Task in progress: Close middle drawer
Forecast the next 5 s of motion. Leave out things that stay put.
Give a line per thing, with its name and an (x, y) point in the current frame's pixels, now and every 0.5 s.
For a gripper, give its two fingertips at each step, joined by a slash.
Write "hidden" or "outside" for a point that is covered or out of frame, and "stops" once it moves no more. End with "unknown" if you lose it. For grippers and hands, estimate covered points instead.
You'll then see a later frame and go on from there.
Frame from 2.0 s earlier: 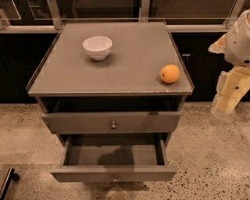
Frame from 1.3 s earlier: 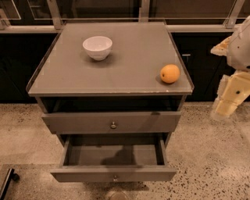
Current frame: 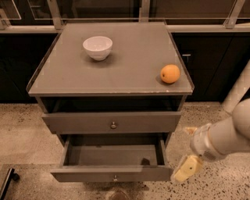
gray drawer with metal knob: (114, 159) (114, 159) (114, 159) (114, 159) (114, 159) (114, 159) (114, 159) (114, 159) (114, 159) (114, 155) (114, 152)
robot gripper: (184, 129)/(175, 180) (181, 150)/(170, 194) (177, 160)/(167, 196) (170, 169)/(166, 186) (167, 176)/(167, 179) (166, 174)/(166, 177) (164, 173)/(165, 176) (162, 177)/(162, 180) (160, 179)/(160, 182) (158, 174)/(158, 178) (154, 168)/(154, 171)

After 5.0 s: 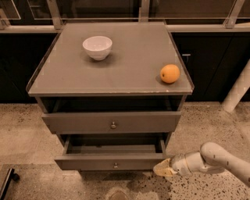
gray drawer with metal knob: (114, 152) (114, 150) (114, 148) (114, 146) (114, 146) (114, 146) (114, 146) (115, 145) stops
robot gripper: (154, 168)/(154, 171) (152, 160)/(153, 163) (150, 153)/(151, 156) (150, 150)/(151, 153) (153, 157)/(154, 159) (153, 157)/(154, 160) (152, 154)/(153, 156) (150, 149)/(151, 152) (149, 147)/(150, 150) (151, 148)/(152, 151) (159, 154)/(160, 157)

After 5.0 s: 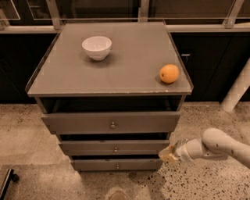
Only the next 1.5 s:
robot gripper: (159, 154)/(160, 157) (157, 155)/(158, 157) (158, 152)/(157, 161) (160, 148)/(155, 164)

